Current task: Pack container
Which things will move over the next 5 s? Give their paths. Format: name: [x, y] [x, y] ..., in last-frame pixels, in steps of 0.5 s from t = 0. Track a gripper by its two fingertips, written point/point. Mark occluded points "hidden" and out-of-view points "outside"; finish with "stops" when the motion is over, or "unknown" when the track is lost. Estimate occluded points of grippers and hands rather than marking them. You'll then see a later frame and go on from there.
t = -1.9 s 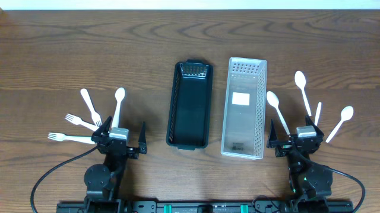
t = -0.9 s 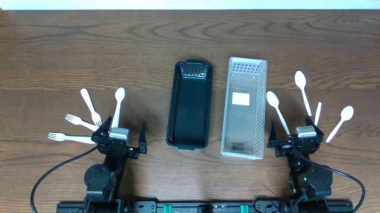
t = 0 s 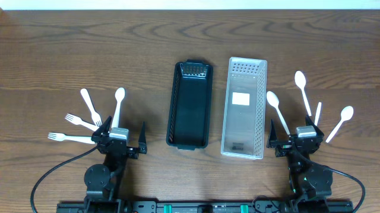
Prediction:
clear perforated basket: [244, 108] [244, 108] [244, 108] [244, 108] [244, 108] [240, 108] [234, 109] [230, 109] [228, 109] stops
robot's left gripper: [111, 117]/[143, 123] [112, 118]/[143, 122] [99, 102]/[133, 101] [110, 107]/[134, 106] [122, 109]/[123, 109] [122, 109]/[123, 109] [122, 109]/[123, 109] [122, 109]/[123, 109] [122, 110]/[123, 110] [112, 110]/[133, 110] [111, 110]/[133, 110]
robot's right gripper: [272, 120]/[304, 116] [276, 114]/[306, 113] [278, 82]/[314, 79] [279, 87]/[286, 86] [274, 97]/[274, 97] [257, 98]/[258, 98] [247, 98]/[249, 98] [245, 98]/[248, 98] [242, 96]/[246, 97] [257, 94]/[271, 97] [306, 67]/[339, 67]

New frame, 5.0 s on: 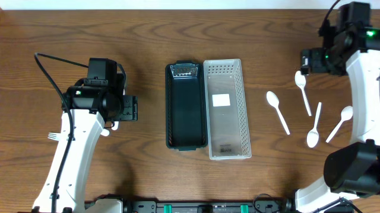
white plastic spoon: [303, 92] [303, 92] [303, 92] [293, 78] [282, 64] [259, 67] [228, 97] [227, 104] stops
robot's right gripper: [306, 67]/[339, 67] [298, 79]/[325, 74] [291, 87]/[312, 83] [297, 89]/[299, 89] [294, 89]/[294, 89] [249, 47]/[249, 47] [223, 96]/[228, 96] [225, 69]/[250, 65] [288, 63]/[326, 63] [282, 118]/[316, 115] [270, 113]/[297, 105]

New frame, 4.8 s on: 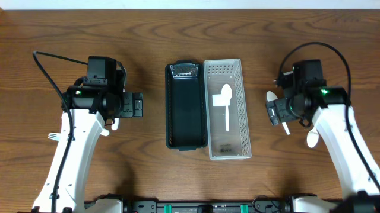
white plastic spoon: [278, 112] [278, 112] [278, 112] [279, 112] [277, 99] [259, 70] [229, 88] [224, 103] [220, 118] stops
robot's right gripper: [271, 112]/[300, 105] [270, 117]/[296, 111] [269, 117]/[293, 113] [278, 116]/[284, 116] [280, 116]/[280, 116] [257, 64]/[257, 64] [228, 104]/[228, 104] [221, 109]/[234, 108] [324, 58]/[357, 74] [313, 109]/[339, 124] [301, 117]/[324, 131]

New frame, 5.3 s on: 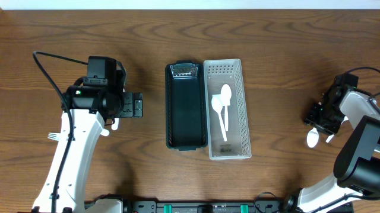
white plastic spoon: [315, 126] [308, 111] [273, 81] [220, 86] [214, 109] [212, 115] stops
white plastic spoon: [340, 123] [340, 123] [340, 123] [340, 123] [340, 123] [340, 123] [340, 123] [340, 123] [340, 123] [330, 114] [317, 101]
robot's right gripper: [305, 123]/[317, 130] [305, 125]/[307, 127] [263, 67]/[266, 67] [215, 101]/[217, 100] [214, 103]/[228, 102] [305, 48]/[329, 56] [346, 91]/[369, 108] [331, 112]/[353, 128] [326, 116]/[346, 131] [334, 122]/[335, 123] [315, 103]/[315, 103]

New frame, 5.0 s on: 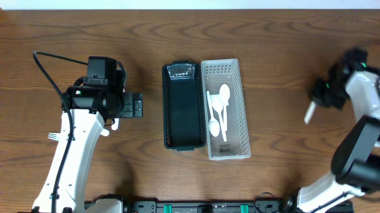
white plastic spoon: [316, 100] [262, 71] [241, 92] [225, 108] stops
white wide-handled spoon: [118, 108] [118, 108] [118, 108] [118, 108] [118, 108] [118, 108] [118, 108] [117, 110] [121, 107] [149, 87] [176, 101]
robot's left gripper: [107, 106]/[138, 106] [107, 106]/[138, 106] [107, 106]/[138, 106] [102, 96]/[134, 96] [92, 89]/[121, 88] [100, 91]/[127, 91] [105, 96]/[128, 96] [114, 97]/[120, 97] [112, 96]/[118, 96] [149, 71]/[157, 71] [174, 86]/[181, 86]
robot's right gripper: [313, 98]/[313, 98] [236, 81]/[236, 81] [222, 100]/[230, 99] [248, 51]/[271, 51] [297, 50]/[325, 55] [297, 55]/[325, 59] [297, 55]/[325, 59] [297, 55]/[325, 59] [297, 55]/[325, 59] [313, 55]/[342, 60] [325, 55]/[354, 63]

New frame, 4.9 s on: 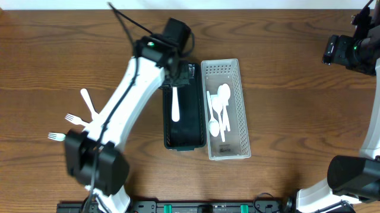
white wide-handled spoon: [175, 97] [180, 115] stops
white plastic fork: [91, 108] [91, 108] [91, 108] [91, 108] [91, 108] [91, 108] [92, 107] [92, 107] [123, 106] [154, 104] [179, 103]
robot's left gripper: [171, 81]/[178, 81] [174, 95]/[188, 96] [156, 70]/[178, 74] [58, 86]/[82, 72] [76, 109]/[95, 96] [85, 115]/[102, 103] [90, 111]/[98, 106] [94, 110]/[95, 109] [127, 81]/[129, 80] [180, 90]/[182, 90] [176, 102]/[186, 103]
robot's right gripper: [325, 56]/[354, 64] [325, 55]/[354, 63] [324, 56]/[354, 63] [323, 58]/[354, 65] [322, 62]/[353, 69] stops

